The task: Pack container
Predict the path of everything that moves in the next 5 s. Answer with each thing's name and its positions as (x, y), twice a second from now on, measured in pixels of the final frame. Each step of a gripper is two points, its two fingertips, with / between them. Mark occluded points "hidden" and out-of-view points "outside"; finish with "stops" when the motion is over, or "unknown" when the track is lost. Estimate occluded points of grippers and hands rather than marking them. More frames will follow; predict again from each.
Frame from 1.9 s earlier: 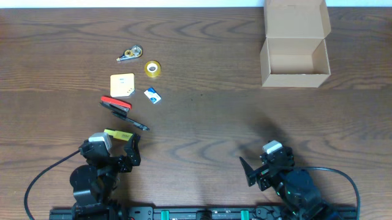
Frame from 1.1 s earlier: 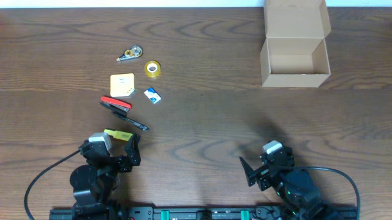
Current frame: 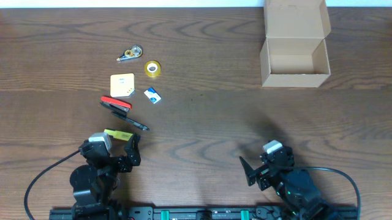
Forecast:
open cardboard box: (296, 43) (296, 43) (296, 43) (296, 43) (296, 43) (296, 43) (296, 43) (293, 41) (258, 47) (215, 65) (205, 69)
robot's right gripper: (241, 158)/(269, 143) (241, 142)/(266, 132) (237, 139)/(261, 132) (229, 94)/(262, 90) (251, 64)/(281, 63) (257, 65)/(280, 66) (260, 60)/(275, 61) (266, 60)/(266, 60) (235, 68)/(235, 68) (183, 93)/(183, 93) (169, 91)/(192, 93)

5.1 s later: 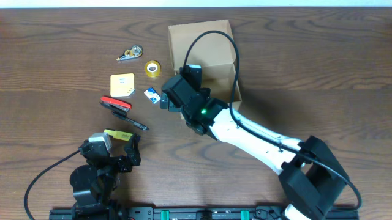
robot's right gripper: (165, 90)/(195, 92) (182, 68)/(215, 68) (239, 67)/(266, 64) (233, 86)/(243, 83) (238, 88)/(238, 88) (236, 94)/(236, 94) (230, 99)/(242, 98) (224, 98)/(249, 98) (242, 73)/(275, 77) (246, 93)/(275, 97) (244, 96)/(272, 99)

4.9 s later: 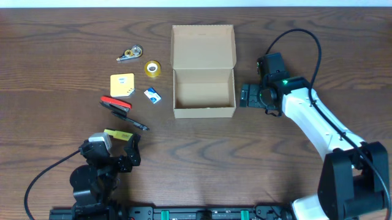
robot's left gripper: (107, 137)/(135, 135) (107, 137)/(135, 135) (107, 137)/(135, 135) (107, 137)/(135, 135) (107, 137)/(135, 135) (107, 137)/(135, 135) (107, 137)/(135, 135) (107, 137)/(135, 135) (107, 136)/(135, 135) (119, 135)/(144, 136) (106, 131)/(130, 123)
robot's right gripper: (244, 98)/(273, 101) (242, 90)/(270, 92) (242, 87)/(270, 89) (246, 94)/(274, 97) (243, 91)/(270, 92) (240, 92)/(267, 92) stops

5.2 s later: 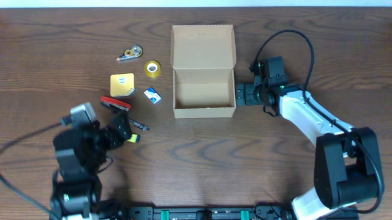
red and black stapler: (116, 105) (116, 105) (116, 105) (116, 105) (116, 105) (116, 105) (116, 105) (116, 105) (116, 105) (115, 107) (105, 86)
robot's left gripper: (99, 120)/(125, 111) (88, 101)/(112, 83) (108, 109)/(127, 88) (104, 116)/(118, 93) (105, 114)/(119, 91) (107, 111)/(118, 92) (109, 111)/(116, 98) (107, 109)/(112, 100) (106, 109)/(111, 100) (107, 108)/(110, 102) (95, 92)/(99, 86)

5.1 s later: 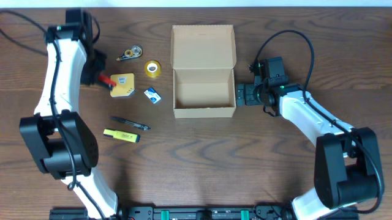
red and black stapler: (101, 79) (132, 58) (160, 53) hidden hidden hidden hidden (201, 84) (196, 88) (193, 91) (193, 91)
robot's left gripper: (92, 78)/(96, 71) (137, 62)/(141, 55) (155, 49)/(159, 42) (194, 55)/(197, 48) (191, 80)/(192, 72) (188, 74)/(189, 67) (194, 79)/(194, 72) (195, 88)/(195, 81) (192, 90)/(193, 80) (192, 88)/(193, 78) (195, 81)/(195, 80)

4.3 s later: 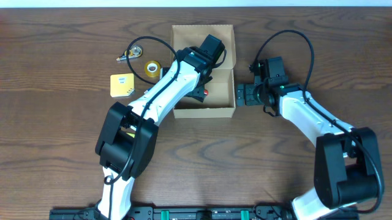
robot's left gripper: (191, 89)/(192, 78) (194, 83)/(194, 83) (195, 67)/(195, 67) (176, 63)/(176, 63) (147, 63)/(148, 62) (106, 62)/(106, 62) (110, 64)/(111, 64) (113, 93)/(113, 93) (104, 83)/(133, 87) (108, 84)/(135, 88) (108, 82)/(134, 82)

